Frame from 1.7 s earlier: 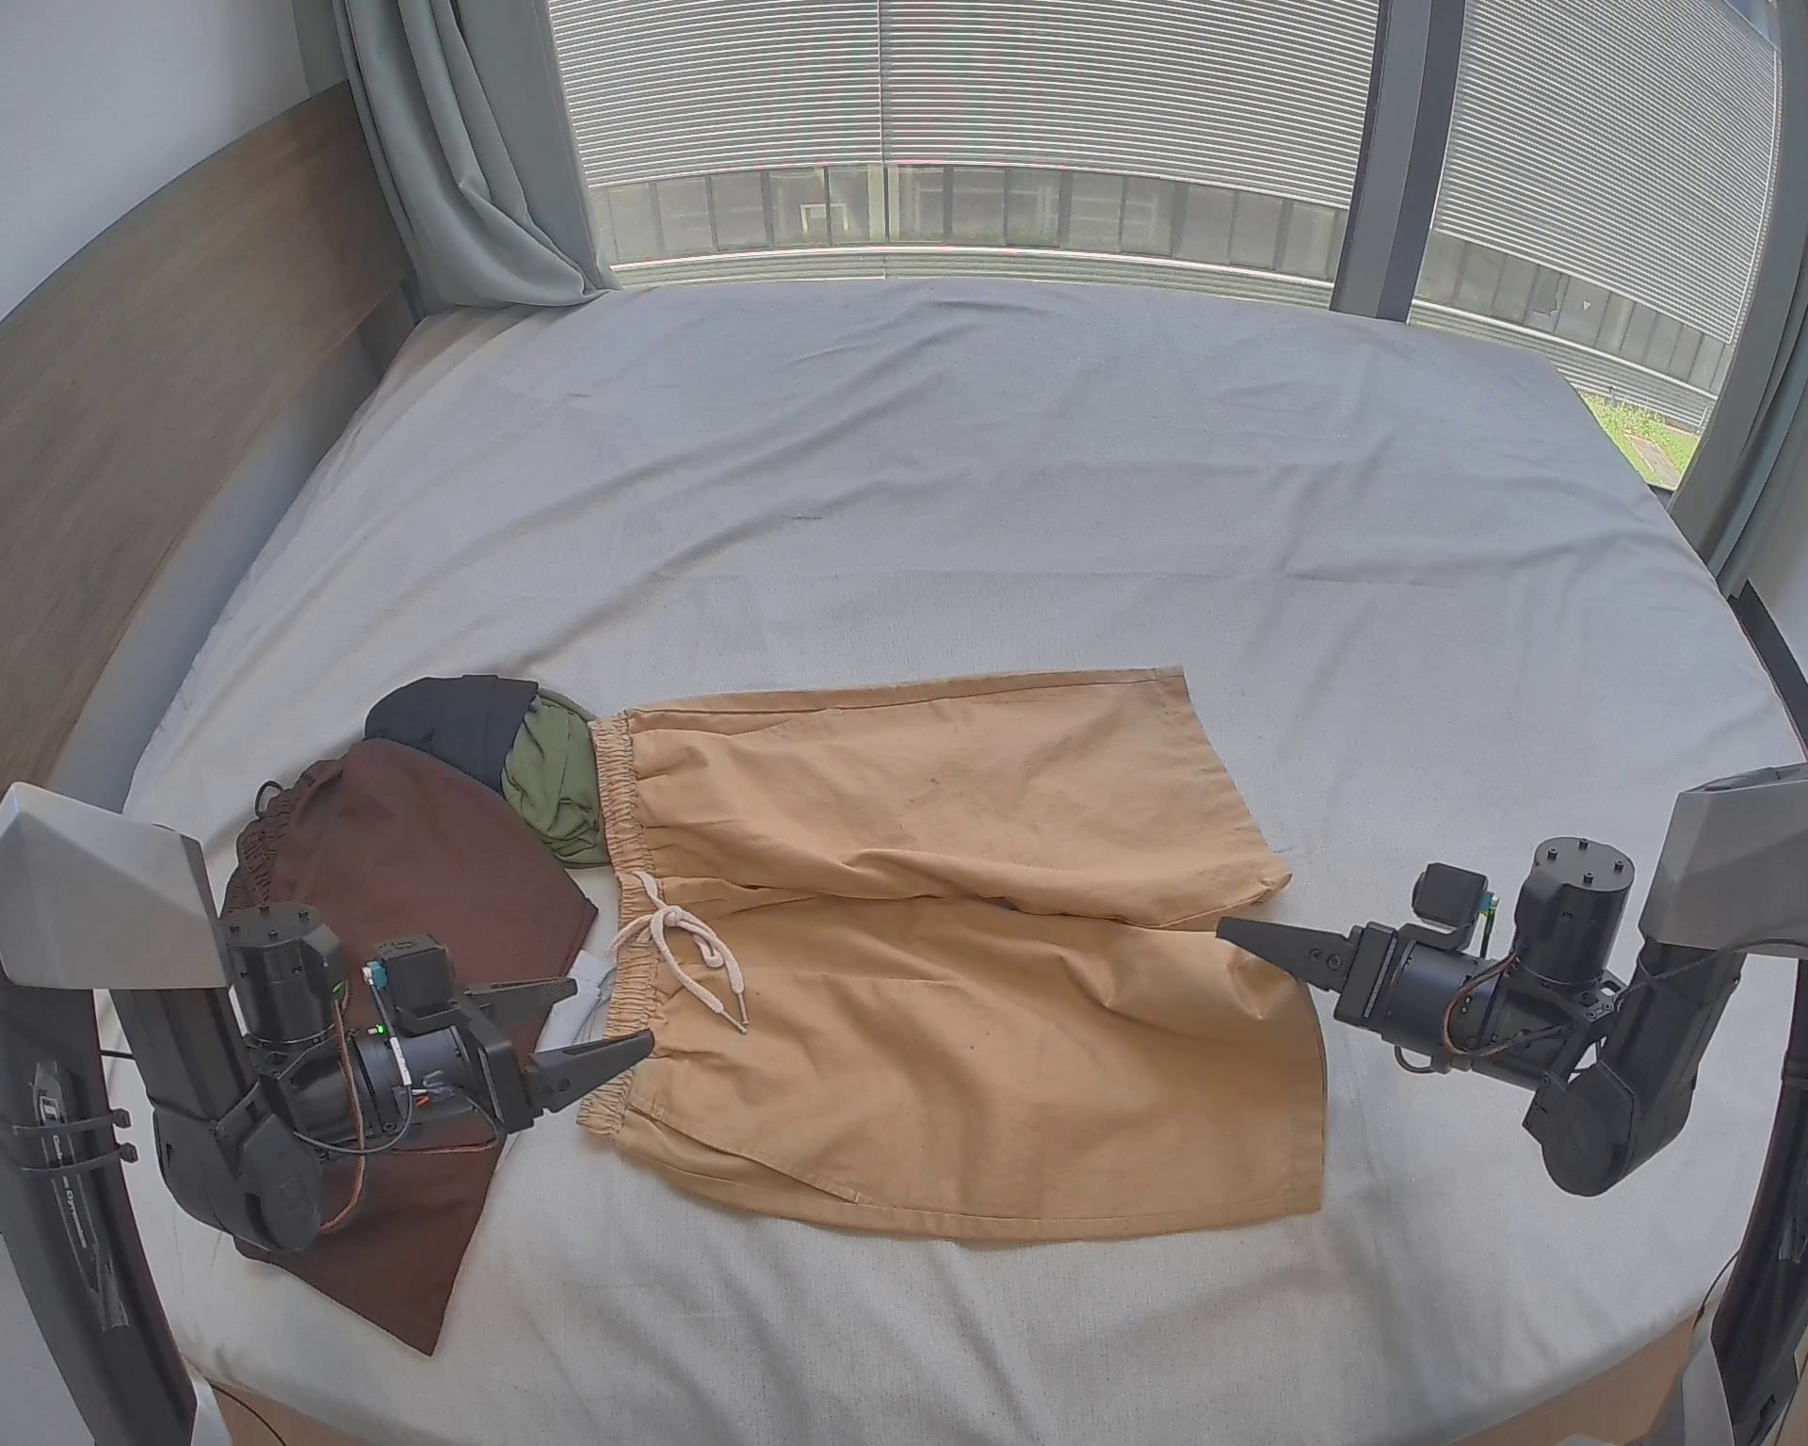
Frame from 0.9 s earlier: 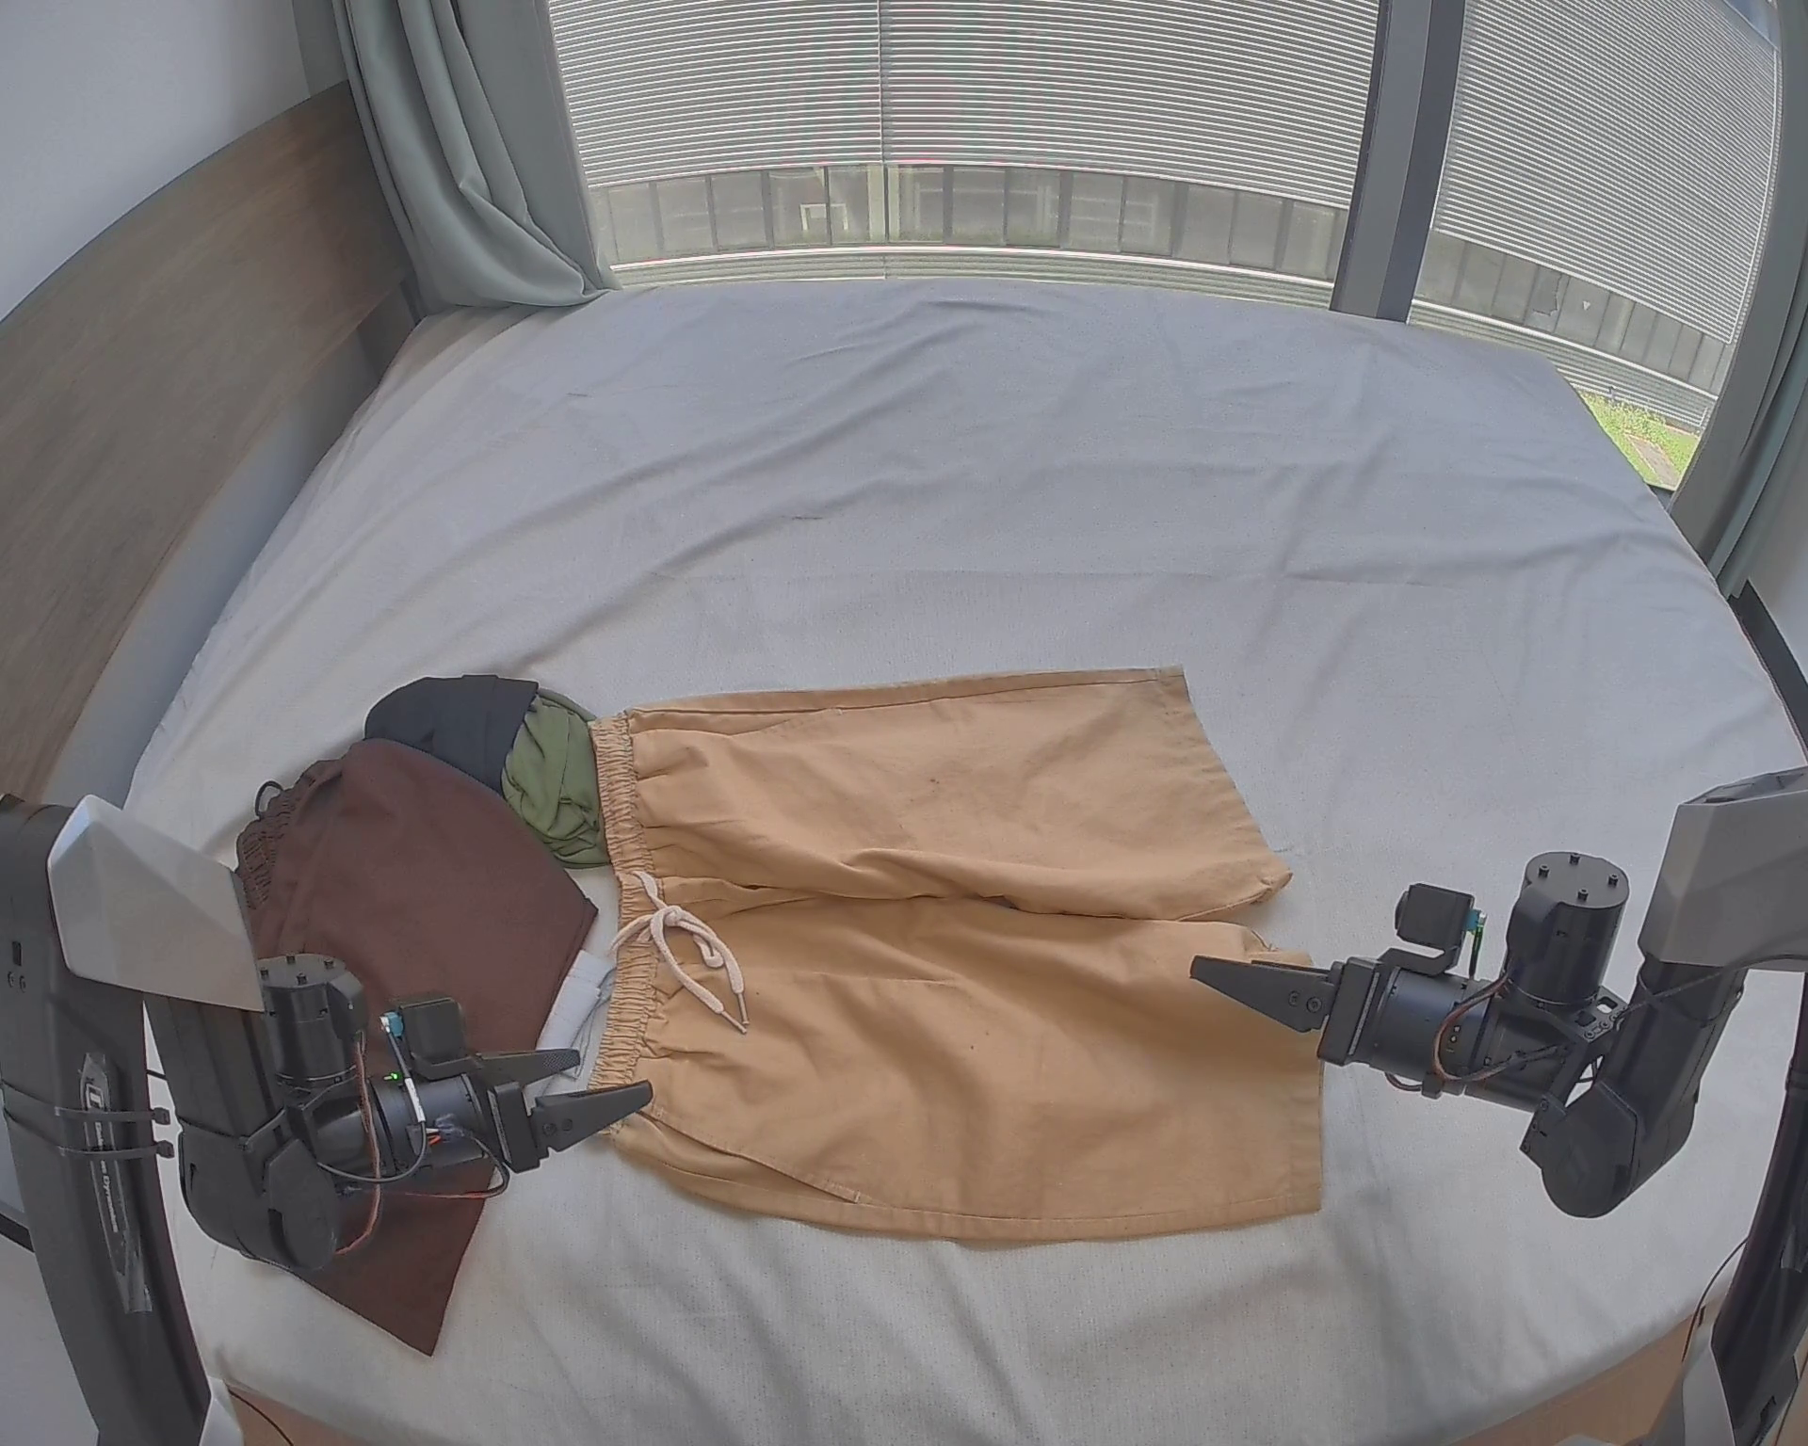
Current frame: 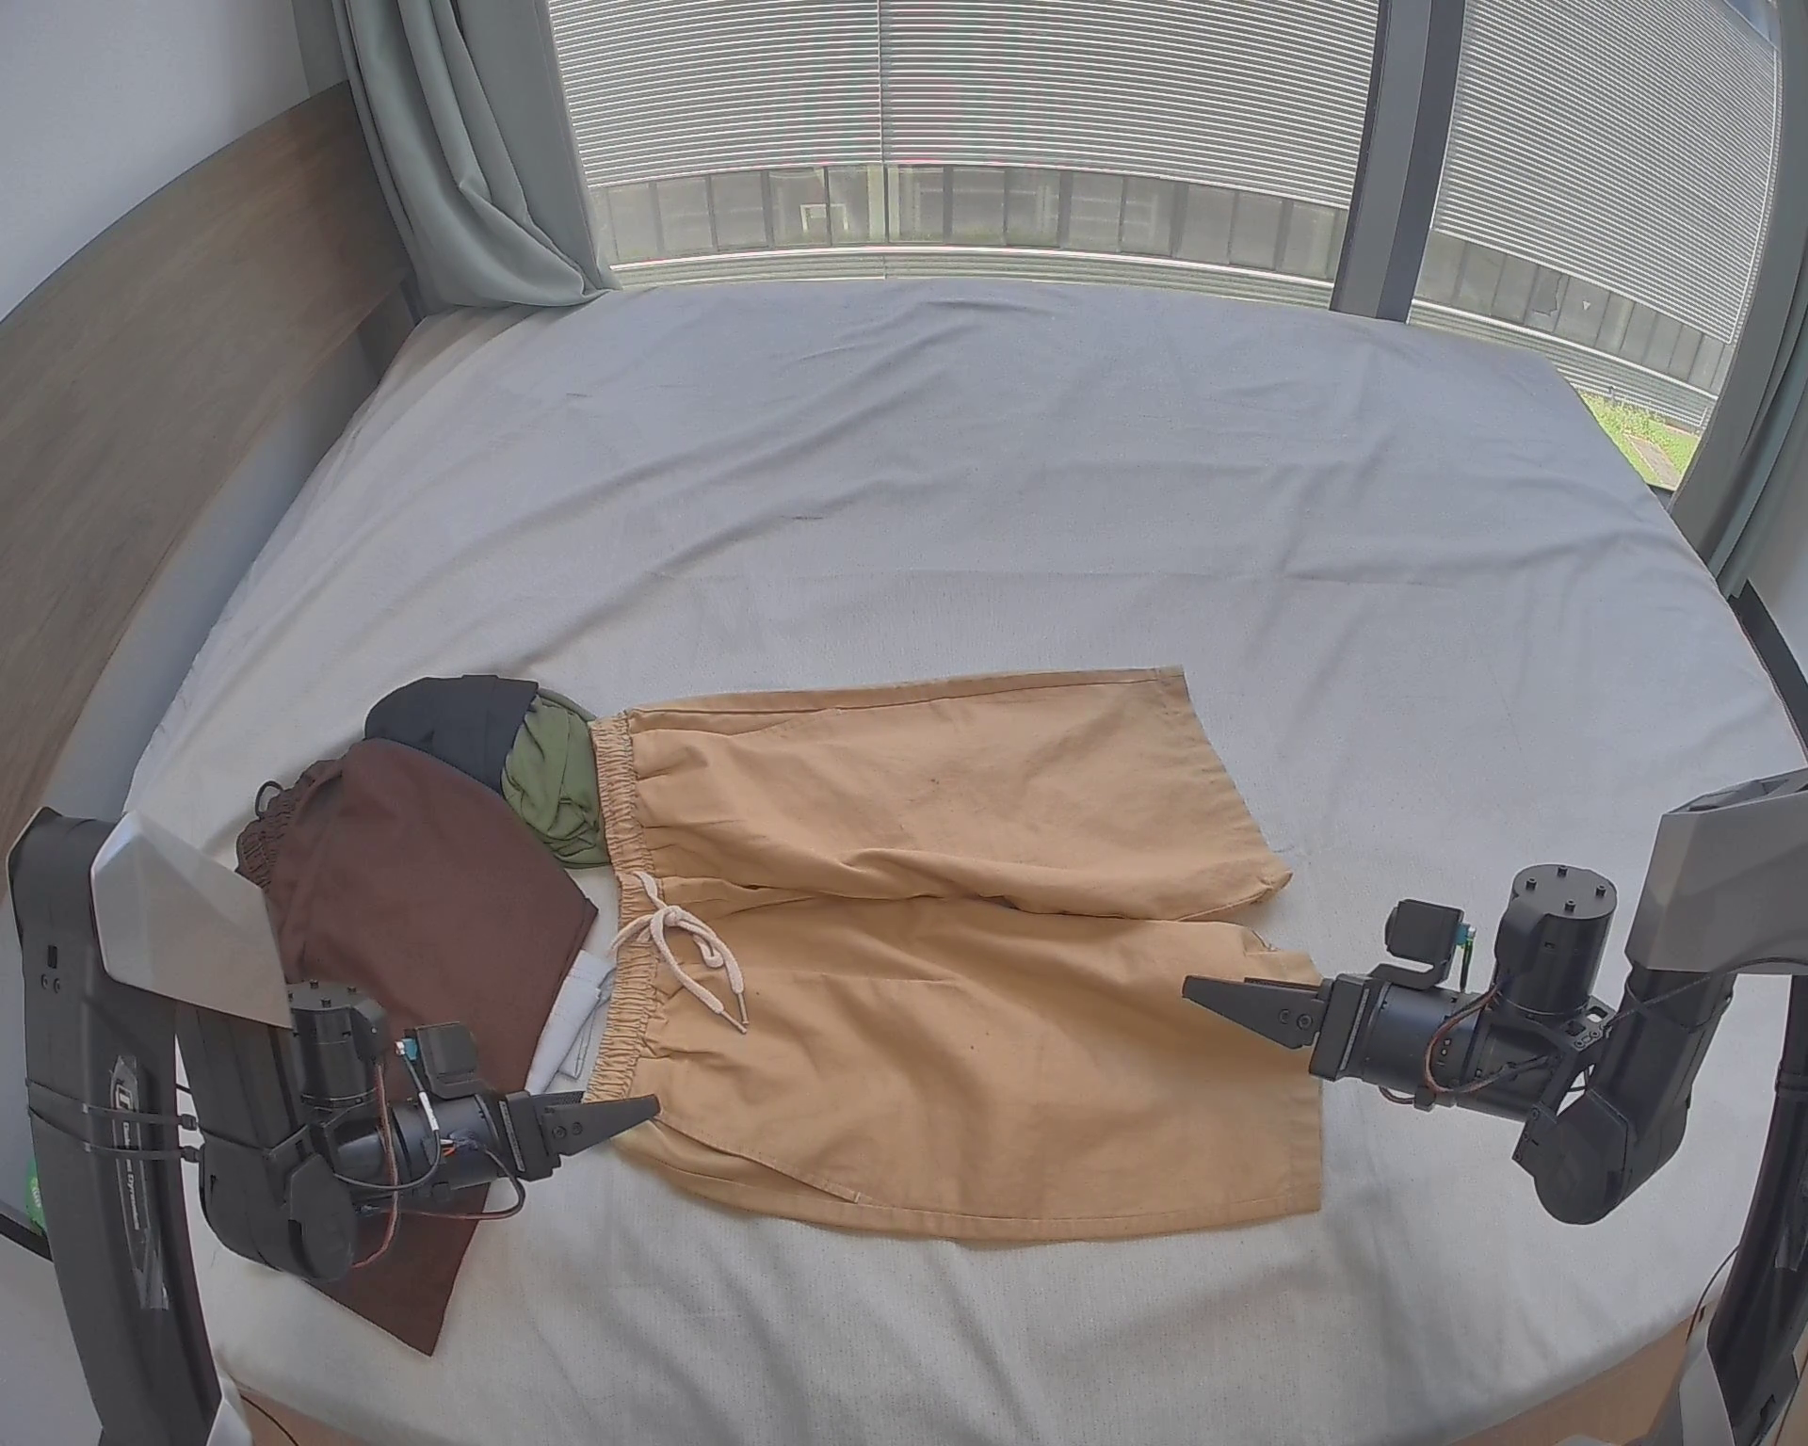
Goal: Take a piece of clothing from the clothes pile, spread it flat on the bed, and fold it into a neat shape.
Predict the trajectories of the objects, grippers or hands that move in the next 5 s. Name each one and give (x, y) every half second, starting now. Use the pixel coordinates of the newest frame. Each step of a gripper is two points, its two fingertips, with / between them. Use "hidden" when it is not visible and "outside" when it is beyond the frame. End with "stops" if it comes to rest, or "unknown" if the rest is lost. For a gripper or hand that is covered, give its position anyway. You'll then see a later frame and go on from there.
robot's left gripper: (592, 1103)/(656, 1108) (611, 1110)/(675, 1106) (610, 1107)/(672, 1103) (635, 1110)/(640, 1109) (635, 1110)/(640, 1109) (636, 1111)/(641, 1111) (635, 1111)/(640, 1111) (635, 1111)/(640, 1111) (635, 1111)/(640, 1111) (627, 1151)/(632, 1152) (606, 1181)/(610, 1183)
robot's right gripper: (1189, 980)/(1247, 980) (1190, 980)/(1247, 979) (1190, 980)/(1248, 980) (1208, 1055)/(1273, 1031) (1251, 1114)/(1322, 1075) (1263, 1164)/(1335, 1124) (1251, 1195)/(1321, 1163) (1230, 1185)/(1295, 1164) (1263, 1169)/(1267, 1168) (1270, 1192)/(1273, 1191) (1279, 1253)/(1283, 1251)

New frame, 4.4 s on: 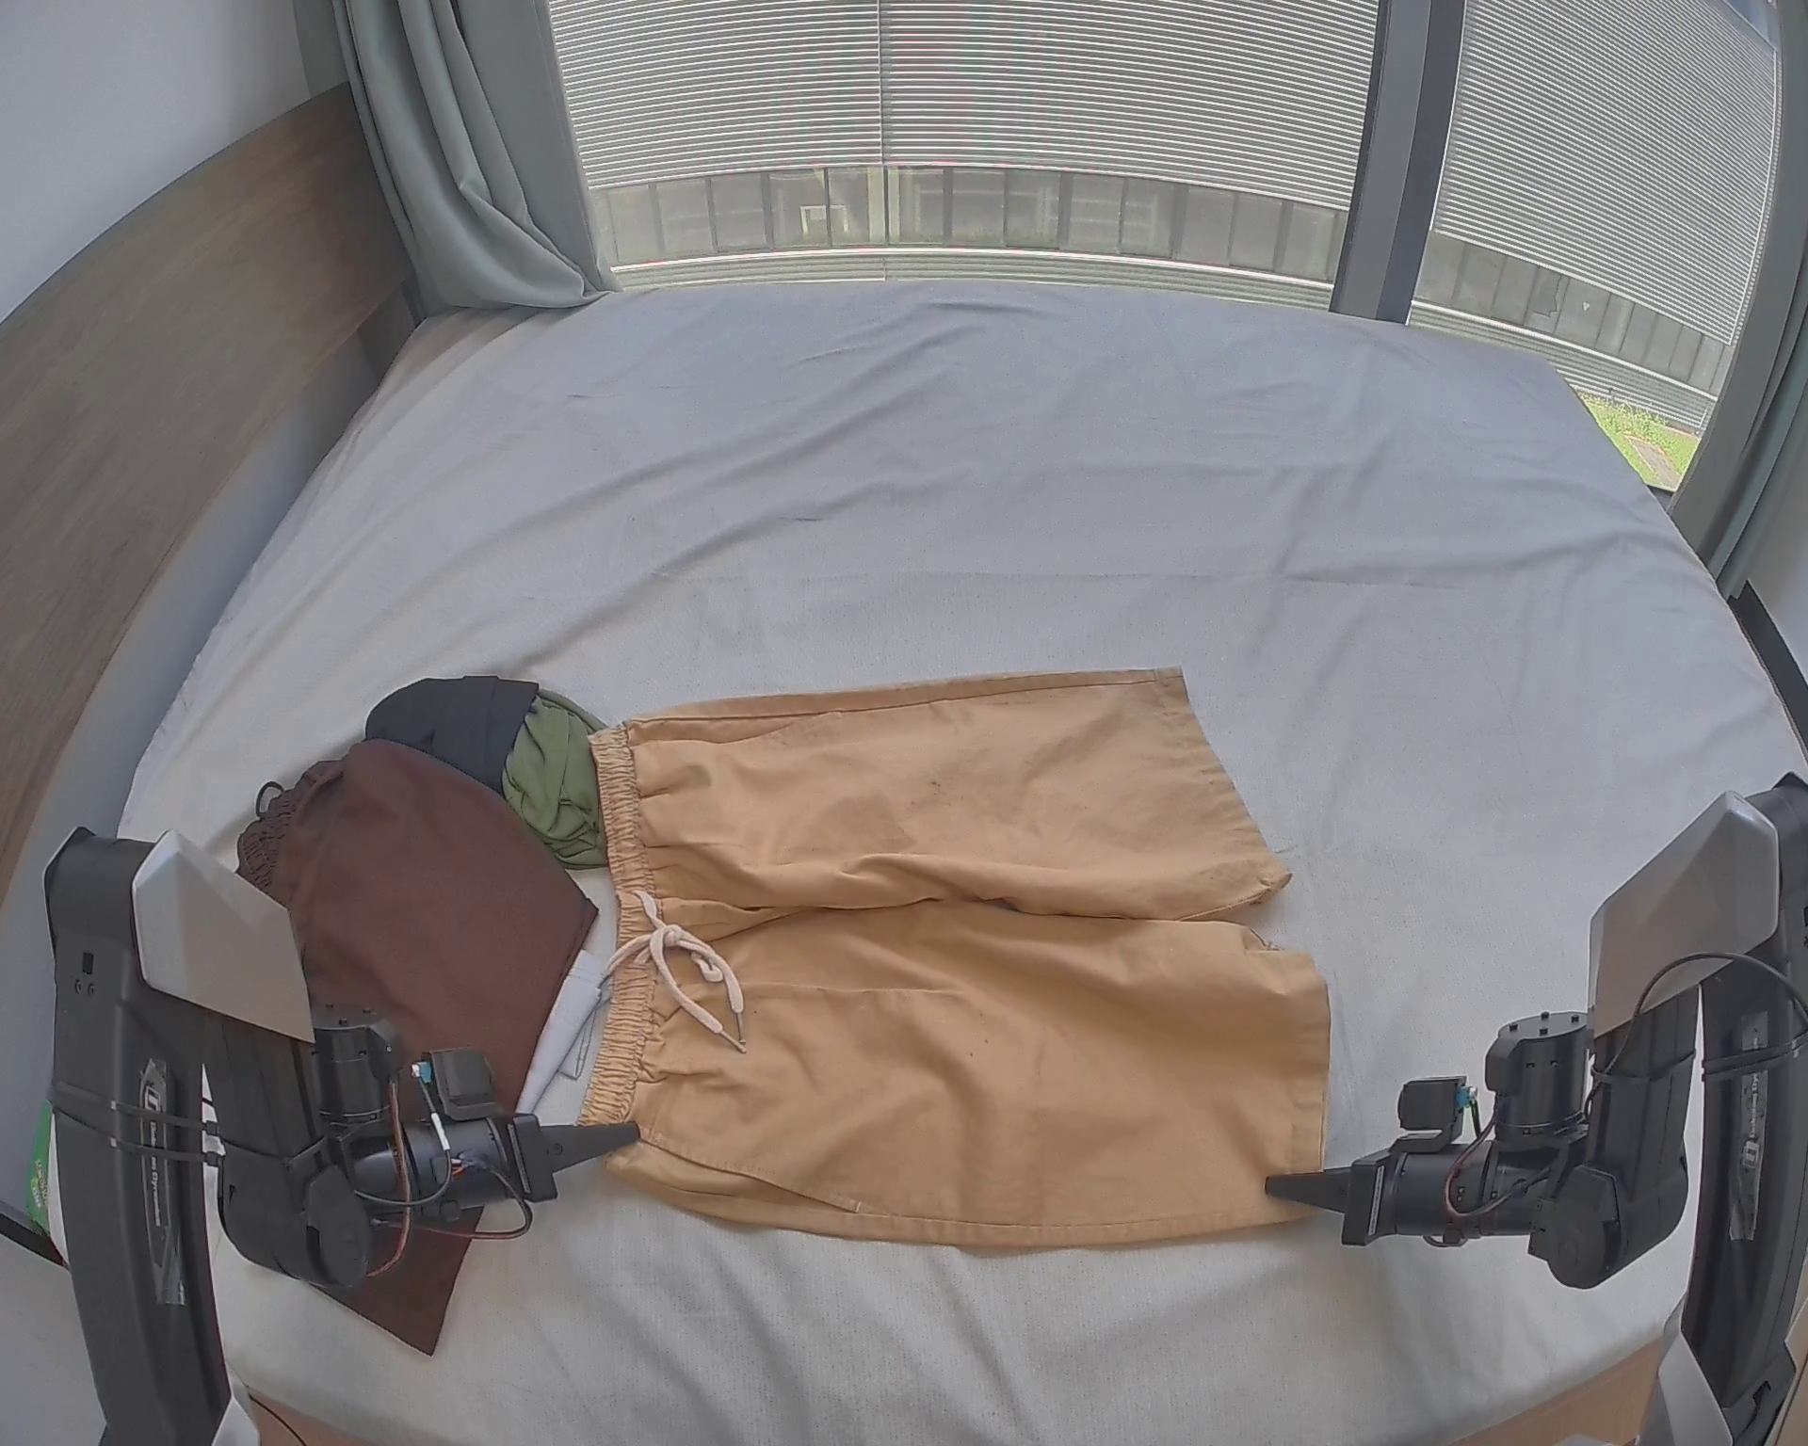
tan drawstring shorts: (949, 963) (950, 985) (951, 1007) (952, 1023) (952, 1033) (952, 1023) (952, 1005) (952, 989) (952, 978) (953, 969) (953, 951)
robot's left gripper: (632, 1136)/(636, 1136) (608, 1178)/(612, 1179) (604, 1203)/(608, 1205) (598, 1242)/(602, 1244) (598, 1269)/(602, 1272) (614, 1233)/(618, 1236) (618, 1154)/(622, 1155) (613, 1124)/(617, 1125) (606, 1087)/(609, 1088) (600, 1051)/(603, 1051) (593, 1030)/(597, 1030)
robot's right gripper: (1269, 1181)/(1273, 1180) (1278, 1248)/(1282, 1245) (1281, 1256)/(1284, 1254) (1282, 1259)/(1285, 1257) (1284, 1258)/(1287, 1256) (1283, 1209)/(1286, 1207) (1286, 1121)/(1290, 1120) (1291, 1098)/(1294, 1096) (1300, 1084)/(1303, 1082) (1312, 1086)/(1316, 1084) (1340, 1051)/(1343, 1048)

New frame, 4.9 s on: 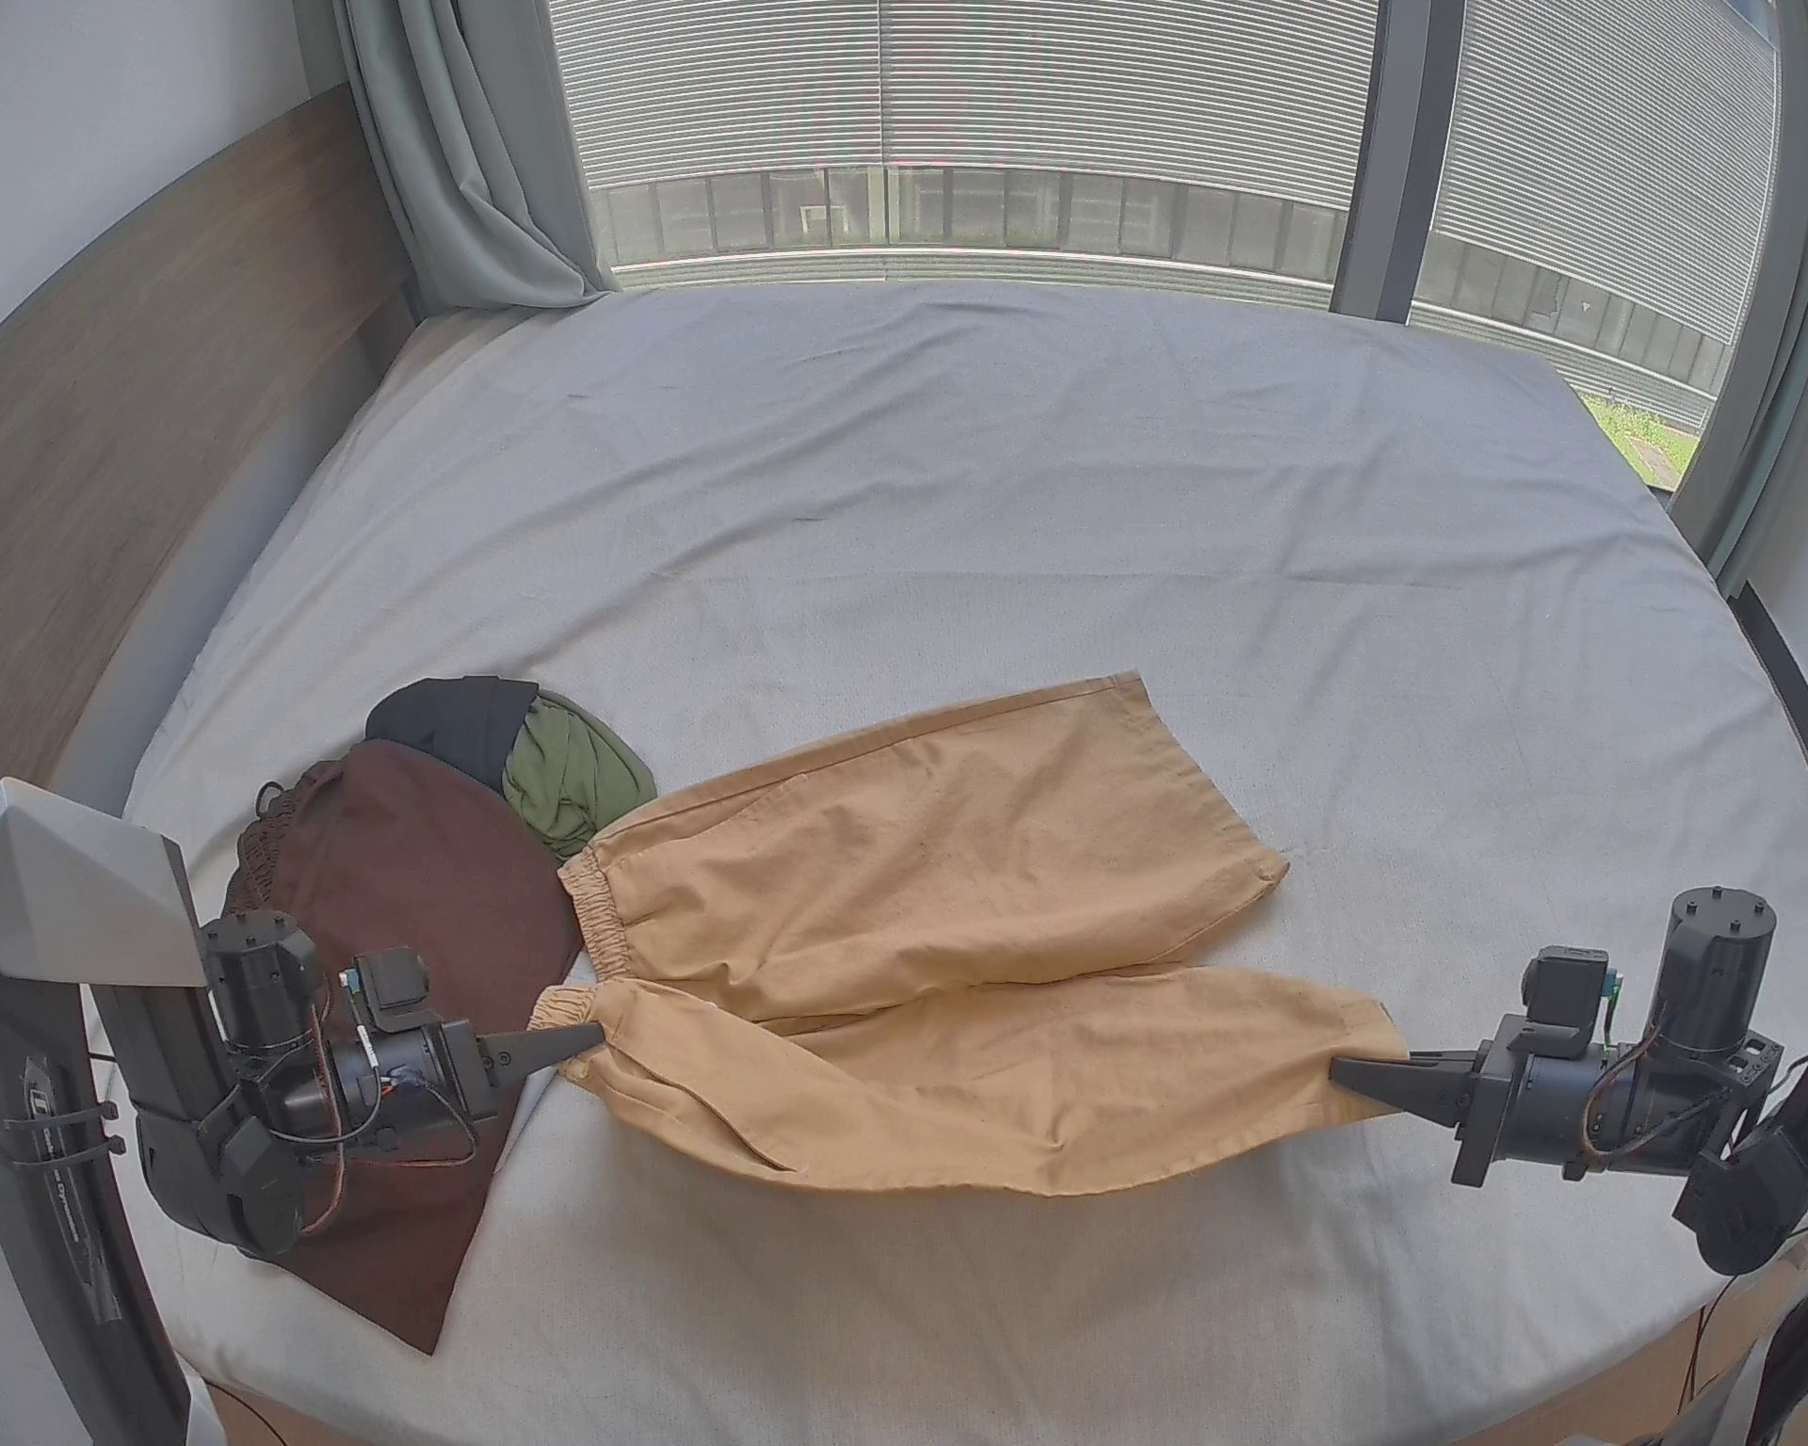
tan drawstring shorts: (955, 957) (947, 924) (942, 896) (946, 887) (953, 880) (960, 873) (966, 862) (966, 861) (963, 861) (955, 861) (949, 865)
robot's left gripper: (594, 1034)/(598, 1034) (589, 1015)/(592, 1014) (583, 981)/(587, 980) (578, 946)/(583, 945) (576, 912)/(581, 910) (571, 875)/(576, 872) (573, 872)/(578, 869) (580, 862)/(584, 859) stops
robot's right gripper: (1334, 1064)/(1336, 1061) (1352, 1014)/(1355, 1011) (1351, 941)/(1354, 938) (1340, 866)/(1342, 865) (1307, 789)/(1309, 789) (1293, 717)/(1296, 718) (1291, 671)/(1294, 673) (1270, 660)/(1274, 662) (1245, 650)/(1249, 651) (1218, 641)/(1221, 643) (1190, 677)/(1193, 679)

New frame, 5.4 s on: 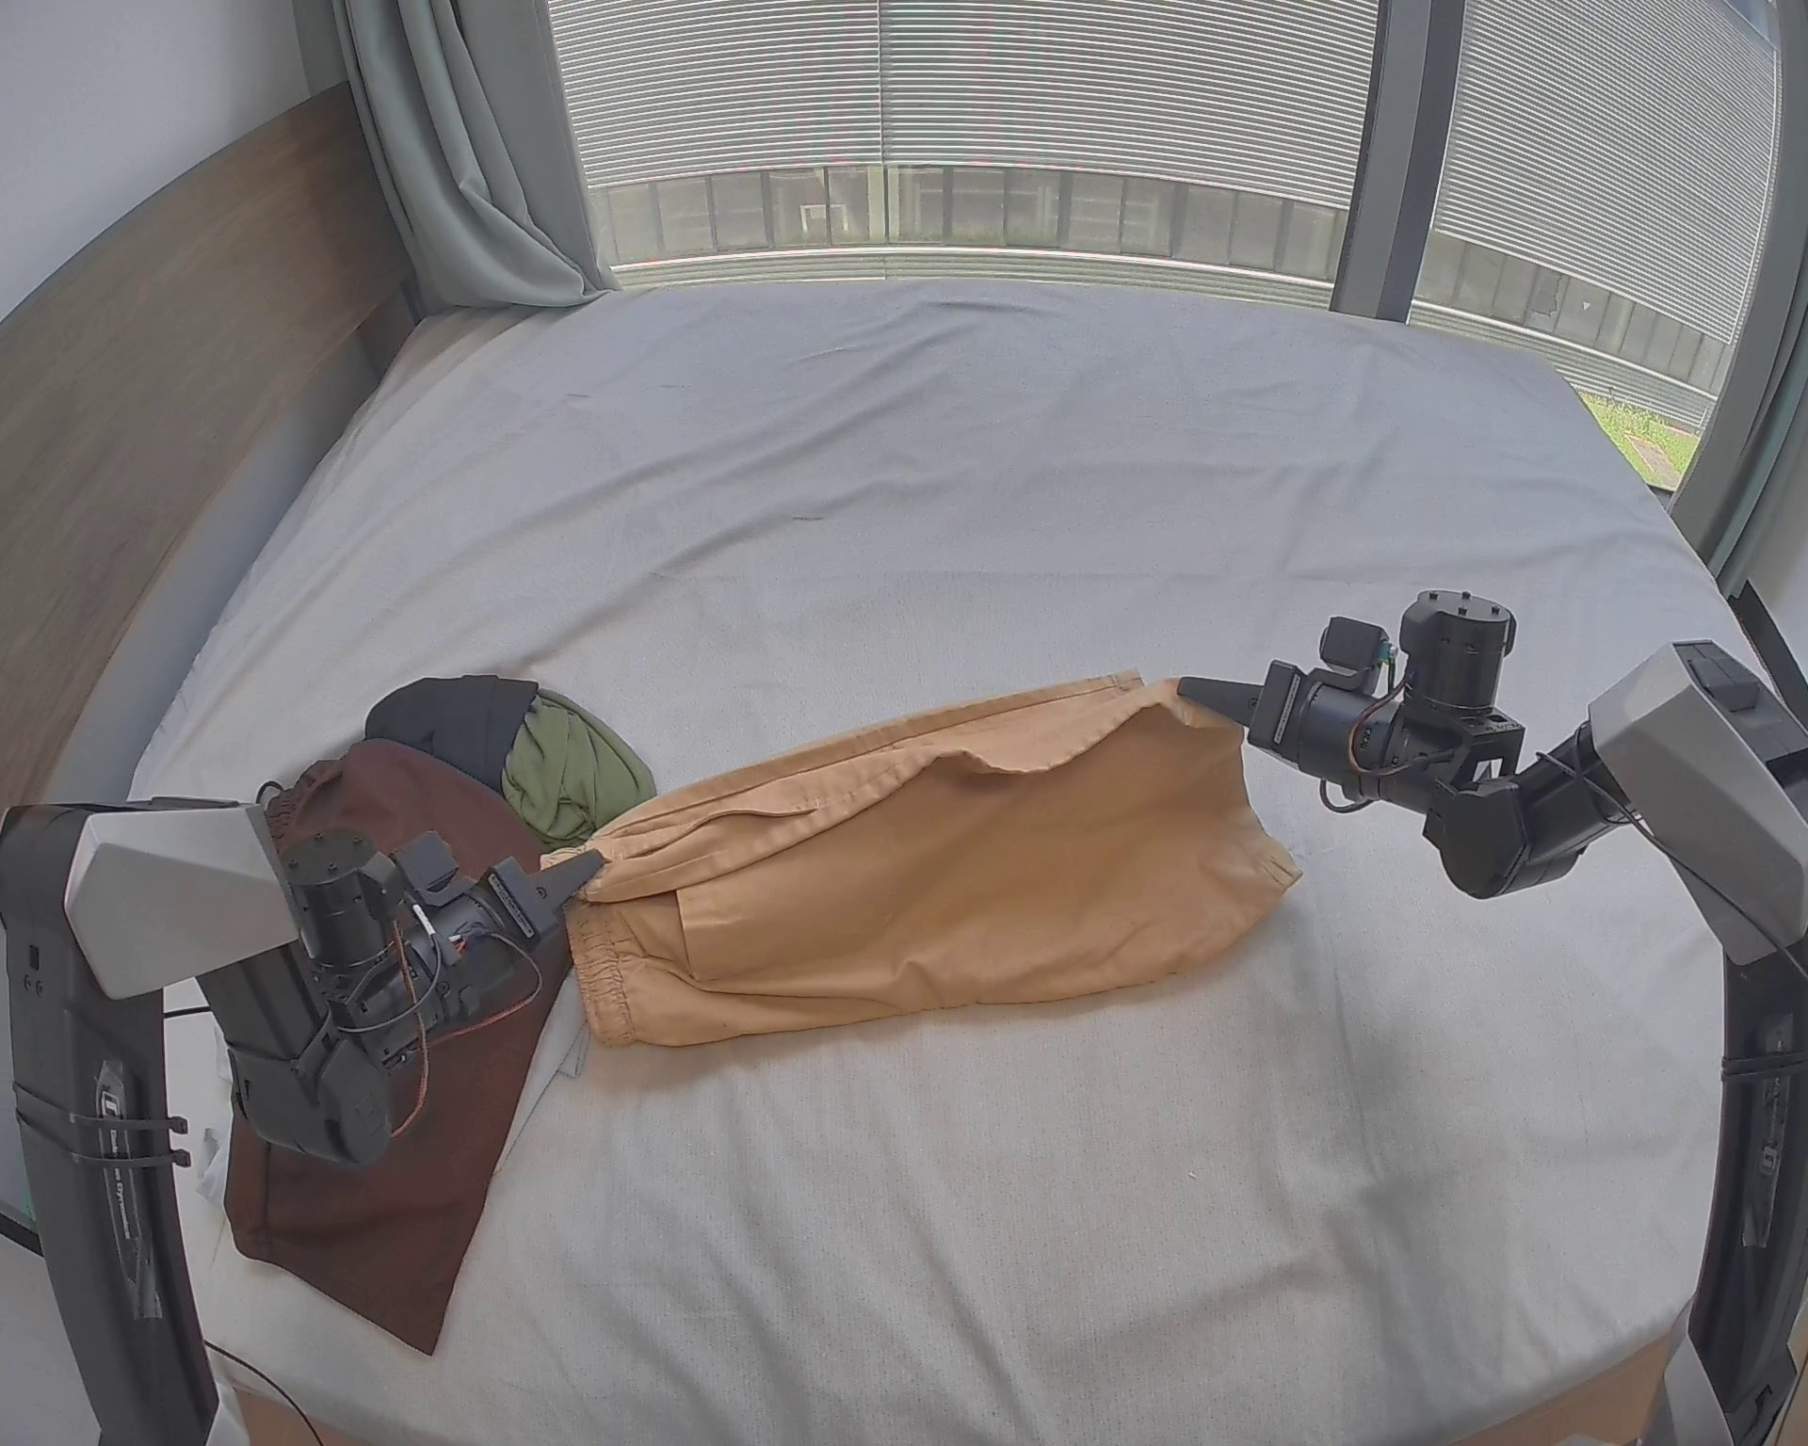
robot's left gripper: (589, 872)/(599, 863) (549, 874)/(602, 821) (546, 867)/(598, 814) (553, 751)/(606, 695) (522, 695)/(618, 739) (505, 694)/(615, 791) (523, 727)/(630, 835) (534, 755)/(638, 871) stops
robot's right gripper: (1184, 682)/(1186, 684) (1147, 648)/(1209, 680) (1135, 654)/(1199, 689) (1150, 704)/(1217, 741) (1140, 783)/(1204, 808) (1130, 824)/(1195, 849) (1136, 844)/(1201, 869) (1124, 877)/(1191, 900) (1110, 927)/(1178, 949) (1103, 960)/(1171, 983) (1101, 961)/(1169, 983)

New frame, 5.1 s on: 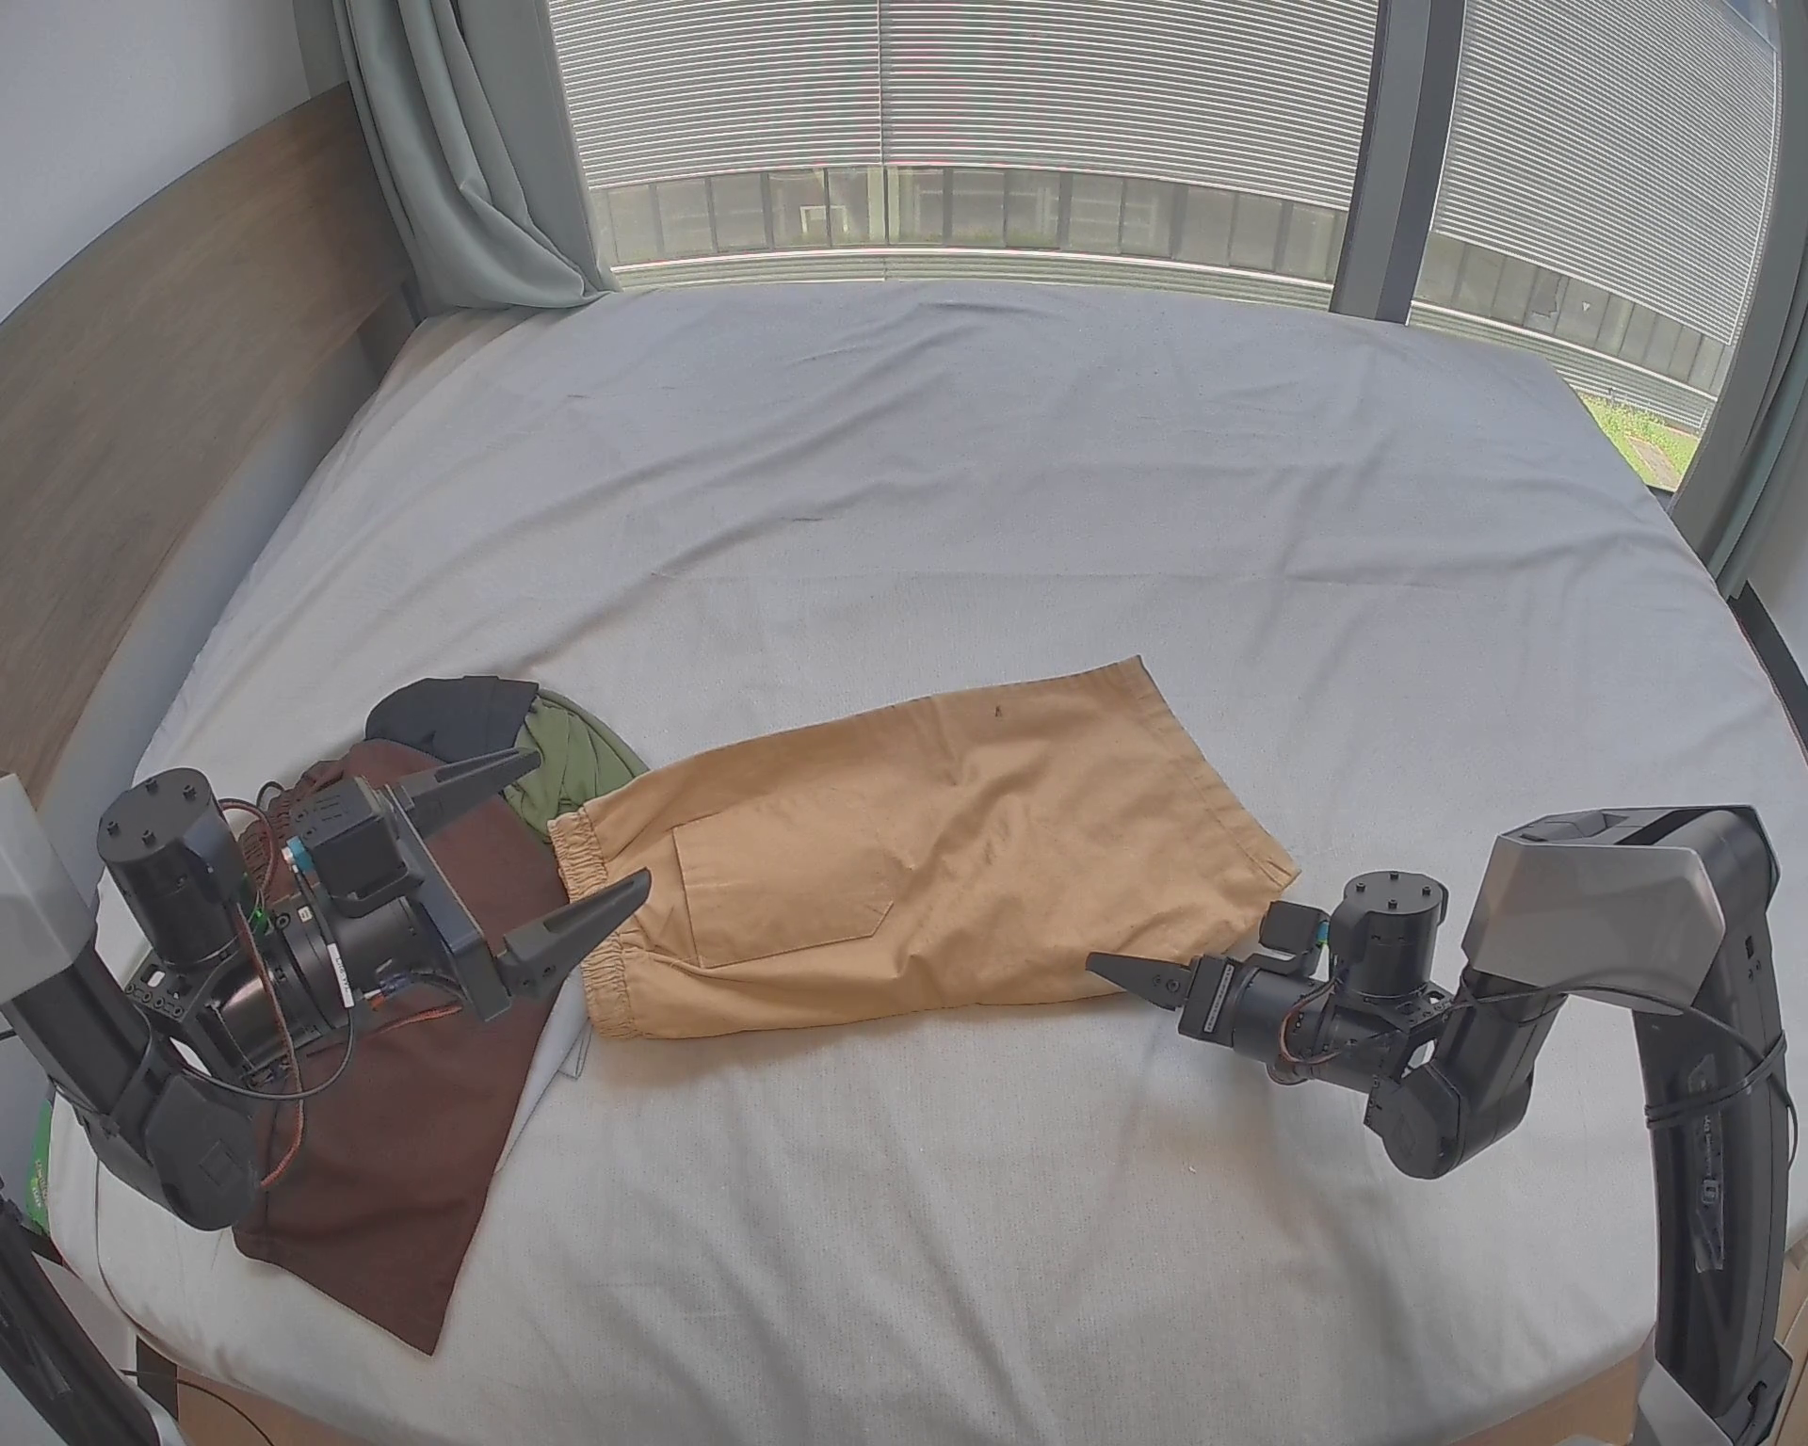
tan drawstring shorts: (932, 861) (932, 861) (932, 863) (932, 864) (933, 866) (934, 868) (947, 888) (976, 935) (1005, 981) (1034, 1032) (1047, 1059)
robot's left gripper: (538, 764)/(643, 881) (539, 765)/(644, 881) (546, 773)/(650, 891) (547, 778)/(651, 895) (546, 777)/(650, 894) (547, 778)/(651, 896) (546, 782)/(650, 900) (564, 816)/(666, 942) (584, 832)/(681, 969) stops
robot's right gripper: (1094, 957)/(1162, 978) (1046, 932)/(1114, 954) (1035, 946)/(1102, 967) (1061, 960)/(1087, 968) (1071, 971)/(1075, 973) (1070, 975)/(1075, 976) (1076, 1002)/(1081, 1003) (1113, 1058)/(1118, 1059) (1155, 1112)/(1162, 1113) (1203, 1179)/(1210, 1179) (1212, 1212)/(1219, 1211)

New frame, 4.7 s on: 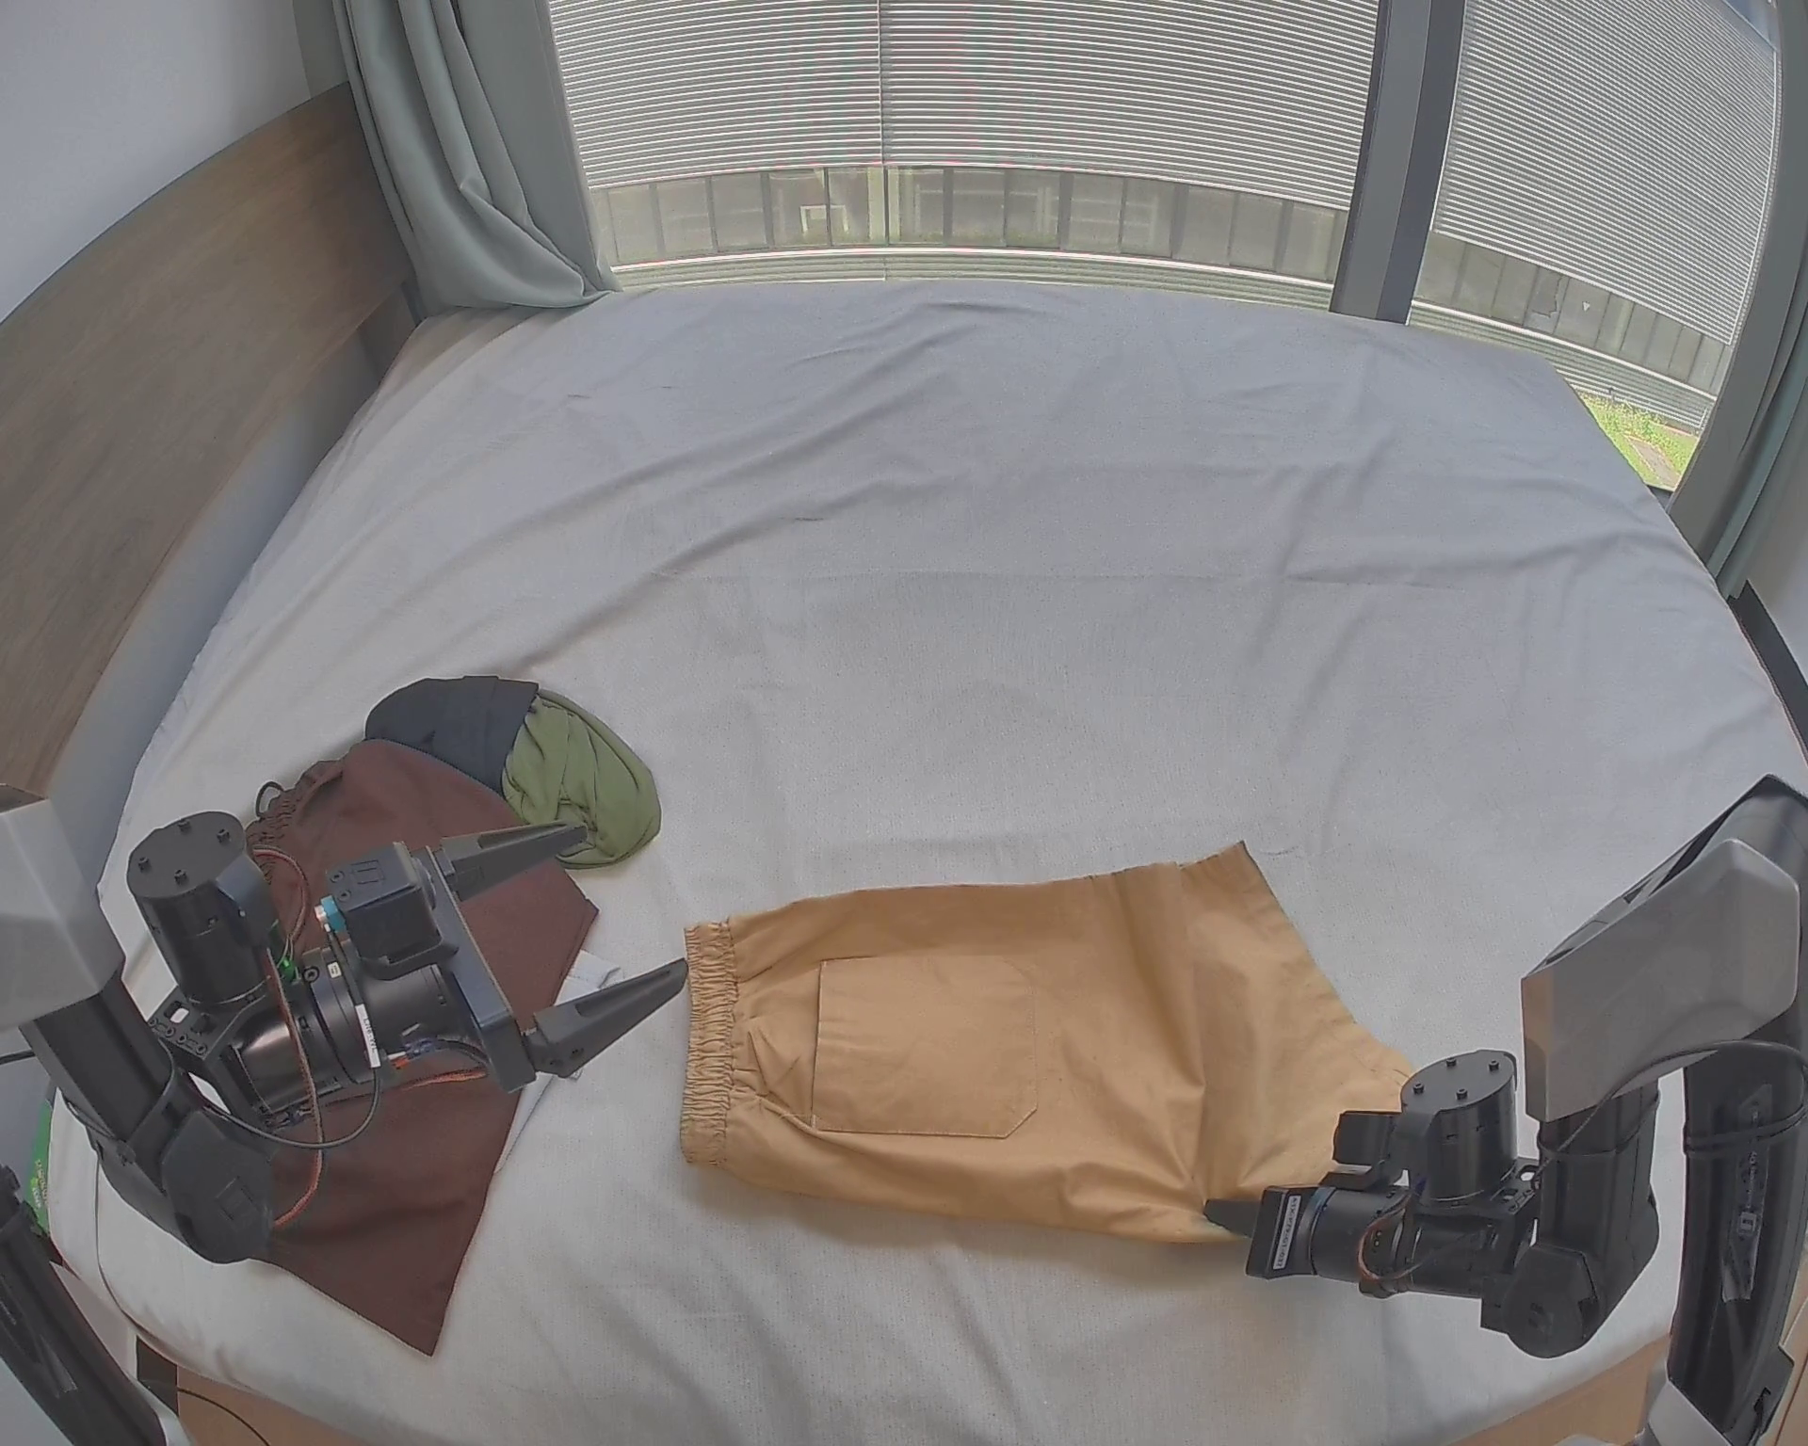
robot's left gripper: (584, 837)/(680, 970) (579, 842)/(673, 973) (576, 824)/(671, 950) (581, 809)/(677, 935) (583, 780)/(678, 901) (584, 785)/(675, 908) (606, 857)/(680, 981) (602, 912)/(661, 993) (624, 972)/(681, 1026) (647, 1015)/(706, 1054) (668, 1046)/(726, 1056)
robot's right gripper: (1210, 1204)/(1216, 1204) (1210, 1214)/(1221, 1213) (1162, 1270)/(1263, 1246) (1149, 1250)/(1246, 1214) (1175, 1195)/(1264, 1153) (1189, 1088)/(1274, 1050) (1170, 1000)/(1250, 962) (1179, 976)/(1260, 942) (1171, 983)/(1252, 947) (1167, 987)/(1249, 950) (1150, 1003)/(1233, 963)

